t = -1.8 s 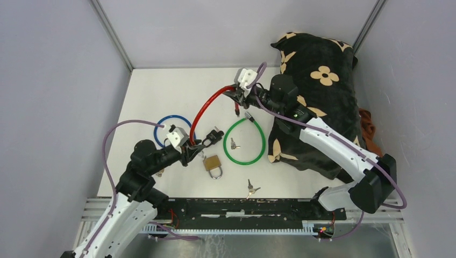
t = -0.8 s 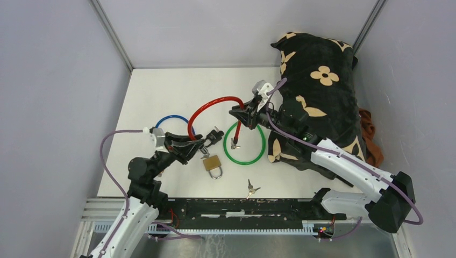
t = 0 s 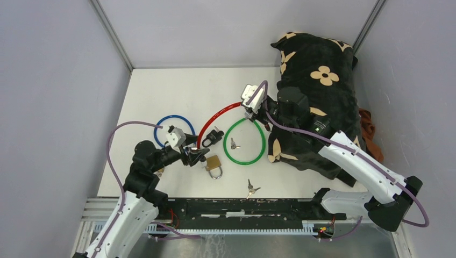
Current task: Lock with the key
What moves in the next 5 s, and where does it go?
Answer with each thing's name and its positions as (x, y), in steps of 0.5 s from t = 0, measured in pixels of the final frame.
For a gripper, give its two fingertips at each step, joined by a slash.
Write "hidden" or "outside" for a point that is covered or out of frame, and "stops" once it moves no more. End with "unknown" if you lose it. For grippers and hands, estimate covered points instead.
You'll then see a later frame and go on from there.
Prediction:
red cable lock: (227, 128) (227, 128) (226, 129) (224, 129) (223, 131) (223, 130) (214, 129) (201, 135) (189, 146) (183, 145) (181, 144)
silver keys of the red lock: (204, 167) (206, 167) (210, 161) (218, 151) (219, 149) (218, 148) (217, 143) (213, 132) (202, 123) (203, 125) (196, 128)
robot's left gripper: (202, 137)/(209, 148) (204, 142)/(209, 153) (208, 141)/(209, 142) (206, 136)/(206, 137) (204, 136)/(205, 138) (202, 135)/(203, 137) (200, 131)/(201, 132) (192, 147)/(193, 148) (181, 147)/(183, 148) (179, 147)/(181, 148) (177, 144)/(179, 145)
robot's right gripper: (246, 106)/(247, 103) (245, 110)/(246, 107) (243, 116)/(245, 113) (244, 137)/(253, 128) (243, 139)/(256, 122) (251, 135)/(262, 116) (245, 110)/(246, 108) (214, 101)/(215, 98) (195, 110)/(195, 106) (188, 107)/(188, 104) (187, 107)/(187, 104)

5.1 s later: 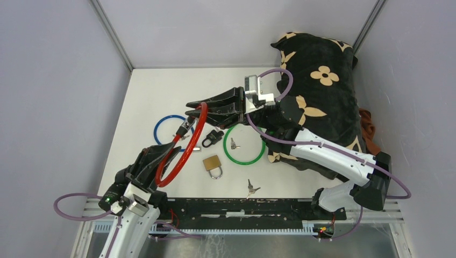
red cable lock: (181, 144) (180, 143) (178, 141) (175, 138) (160, 132) (173, 133) (174, 119) (172, 114) (171, 115) (163, 119) (156, 116)
silver keys of the red lock: (193, 129) (202, 126) (194, 123) (197, 123) (181, 121) hidden (207, 126) (203, 128) (201, 129) (200, 131) (200, 132)
robot's left gripper: (177, 144)/(179, 146) (177, 144)/(179, 145) (175, 142)/(176, 143) (170, 138)/(172, 139) (158, 126)/(160, 128) (168, 121)/(169, 122) (175, 115)/(176, 116) (174, 115)/(175, 116) (176, 115)/(180, 124) (185, 121)/(186, 122) (182, 119)/(183, 122)
robot's right gripper: (187, 107)/(187, 104) (186, 106)/(186, 102) (184, 105)/(184, 102) (180, 105)/(180, 102) (171, 111)/(171, 104) (182, 133)/(178, 118) (188, 138)/(186, 120) (189, 132)/(189, 121) (189, 133)/(189, 126) (181, 134)/(180, 127) (183, 140)/(180, 123)

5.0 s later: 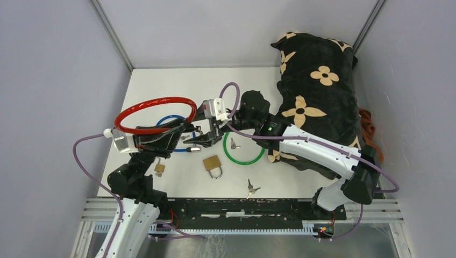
red cable lock: (155, 116) (151, 119) (151, 120) (149, 113) (146, 95) (147, 86) (157, 91) (161, 96) (164, 100) (163, 98) (168, 97)
silver keys of the red lock: (200, 133) (198, 132) (197, 131) (195, 129) (189, 123) (188, 122) (194, 127) (197, 131) stops
robot's left gripper: (181, 119)/(183, 122) (178, 120)/(179, 122) (177, 119)/(179, 122) (178, 119)/(179, 122) (173, 110)/(174, 111) (172, 107)/(173, 108) (178, 112)/(179, 114) (181, 116)/(183, 118) stops
robot's right gripper: (183, 141)/(181, 122) (204, 132)/(202, 114) (195, 140)/(192, 127) (192, 131)/(192, 130) (187, 120)/(187, 120) (185, 119)/(185, 119) (182, 131)/(185, 107) (183, 97)/(183, 96) (189, 100)/(190, 90) (198, 134)/(197, 122) (192, 131)/(192, 131)

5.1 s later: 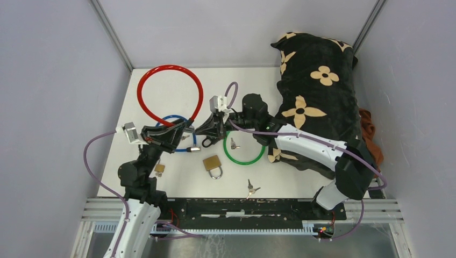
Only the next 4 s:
red cable lock: (170, 97) (186, 127) (197, 159) (187, 174) (181, 174) stops
silver keys of the red lock: (198, 132) (218, 136) (232, 140) (229, 145) (216, 153) (197, 162) (189, 168) (190, 171) (190, 172)
robot's left gripper: (182, 118)/(183, 120) (175, 114)/(178, 117) (175, 150)/(175, 153) (167, 161)/(166, 164) (158, 156)/(153, 166) (153, 149)/(143, 168) (150, 120)/(165, 139) (142, 129)/(163, 124) (143, 141)/(160, 131)
robot's right gripper: (197, 131)/(197, 131) (227, 147)/(227, 147) (236, 140)/(236, 140) (231, 147)/(231, 147) (218, 151)/(218, 151) (197, 160)/(197, 160) (187, 172)/(187, 172) (192, 160)/(198, 144) (287, 121)/(310, 116)

